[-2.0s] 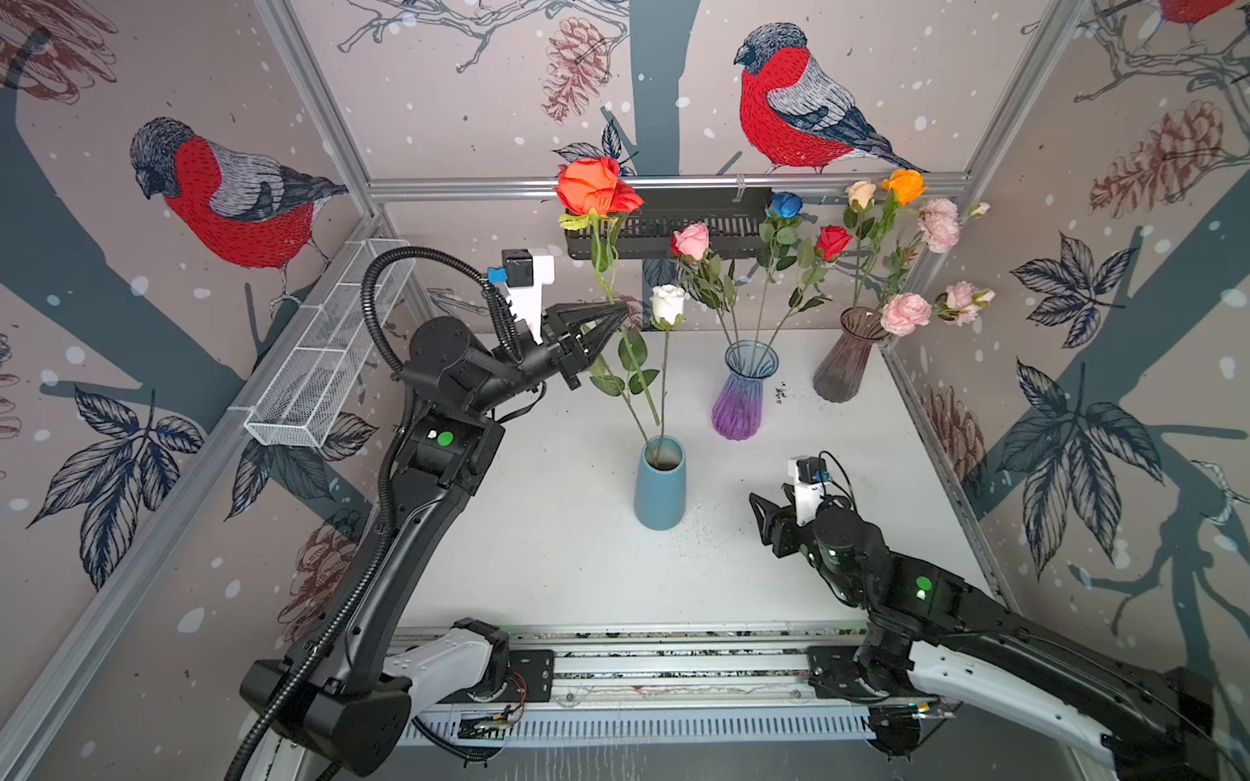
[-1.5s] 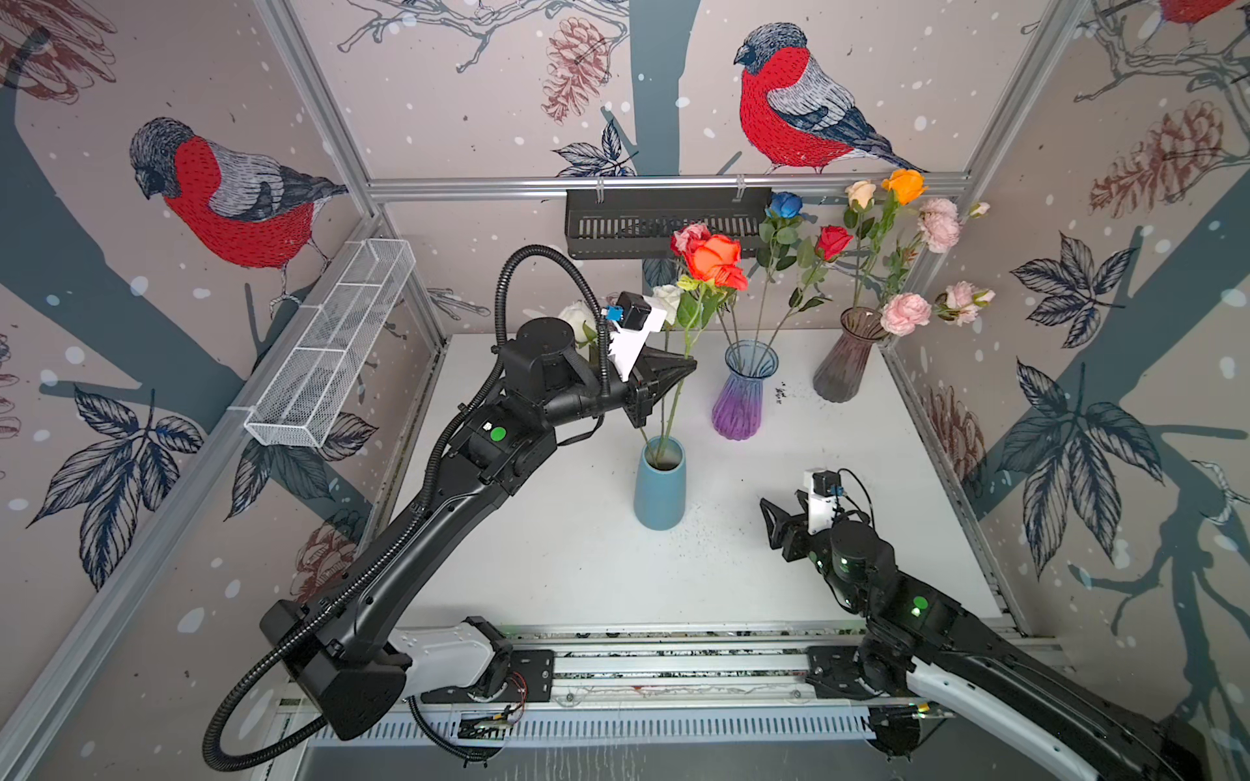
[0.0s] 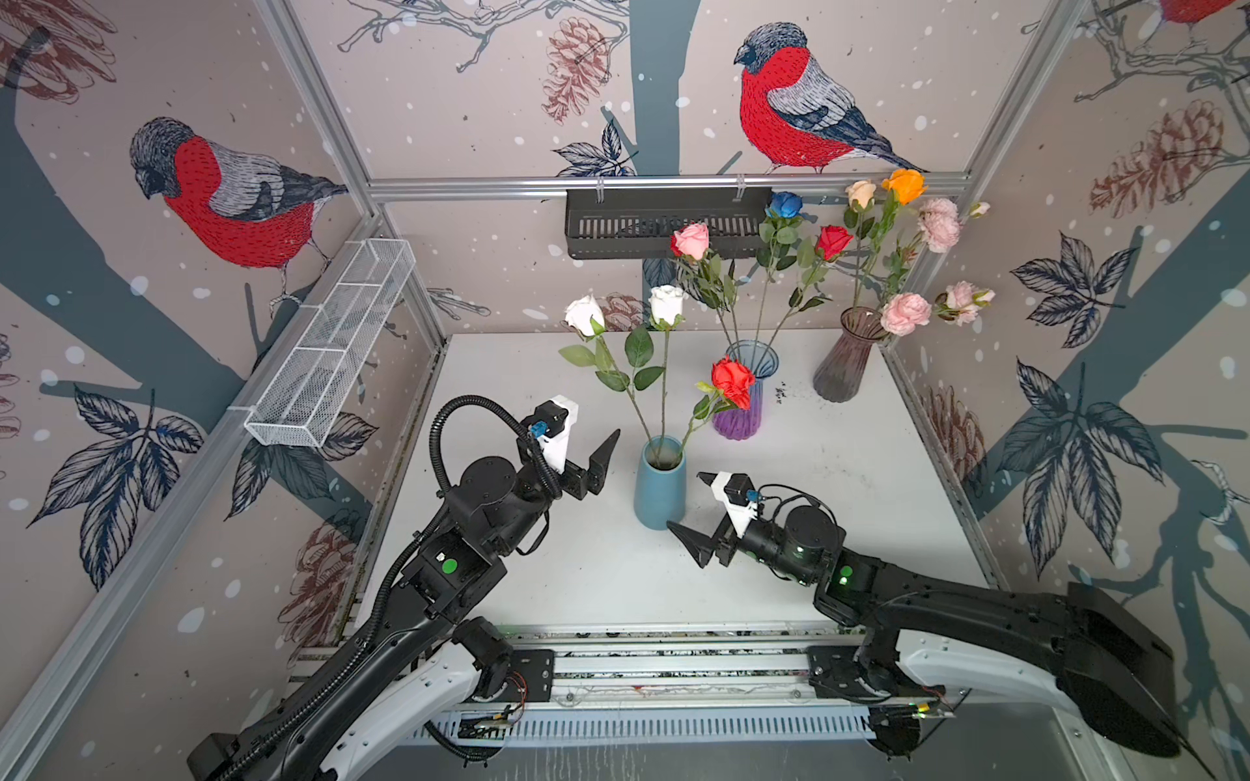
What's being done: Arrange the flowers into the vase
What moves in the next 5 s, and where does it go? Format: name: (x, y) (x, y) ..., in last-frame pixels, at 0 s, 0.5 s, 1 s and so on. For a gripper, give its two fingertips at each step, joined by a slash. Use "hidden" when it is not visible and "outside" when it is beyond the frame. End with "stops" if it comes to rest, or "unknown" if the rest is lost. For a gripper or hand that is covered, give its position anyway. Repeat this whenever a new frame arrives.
orange-red rose: (711, 410) (718, 412) (712, 407) (694, 390) (664, 350) (655, 331) (652, 330) (651, 327) (646, 321) stops
teal ceramic vase: (660, 484) (660, 484) (656, 483) (644, 469) (629, 434) (616, 406) (603, 390) stops
white rose with leafy stem: (613, 369) (611, 369) (607, 368) (585, 359) (558, 331) (550, 308) (531, 307) (530, 308) (530, 305) (548, 292) (558, 285)
white rose with bare stem: (666, 357) (666, 357) (661, 357) (635, 343) (603, 309) (593, 286) (580, 273) (579, 273) (577, 272) (586, 273) (597, 270)
robot's right gripper: (670, 521)/(700, 476) (646, 481)/(685, 445) (634, 470)/(666, 442) (619, 464)/(648, 434) (601, 415)/(628, 387) (590, 395)/(615, 367) (578, 377)/(603, 351) (578, 377)/(603, 351) (577, 377)/(601, 351) (583, 379)/(608, 354) (586, 373)/(617, 346)

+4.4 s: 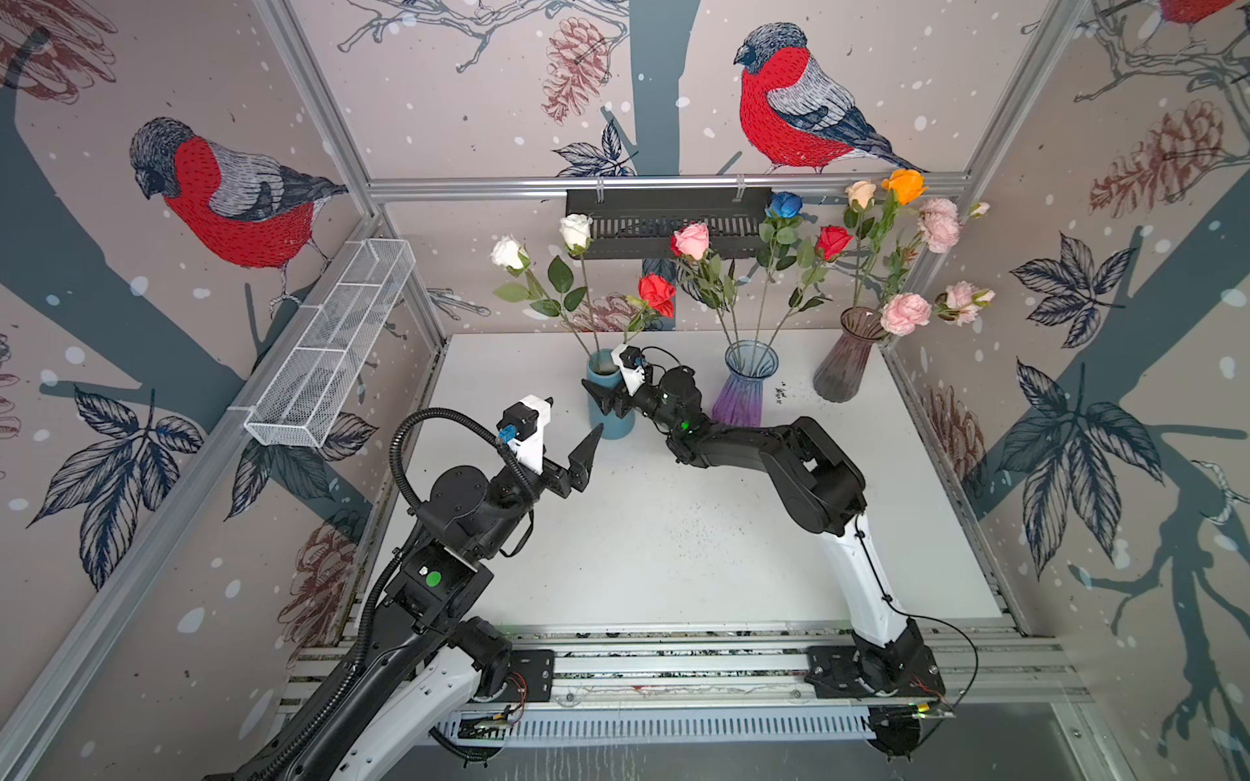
robot's left gripper: (553, 400)/(601, 425) (557, 401)/(603, 426) (556, 401)/(603, 426) (555, 400)/(607, 427) (558, 414)/(610, 438) (545, 414)/(599, 432) (538, 430)/(590, 445) (509, 439)/(560, 446) (469, 445)/(518, 436) stops
robot's right gripper: (582, 380)/(607, 355) (587, 375)/(616, 350) (591, 374)/(624, 345) (620, 397)/(654, 366) (725, 407)/(773, 383) (834, 438)/(890, 443) (818, 447)/(870, 451) (825, 431)/(874, 437) stops

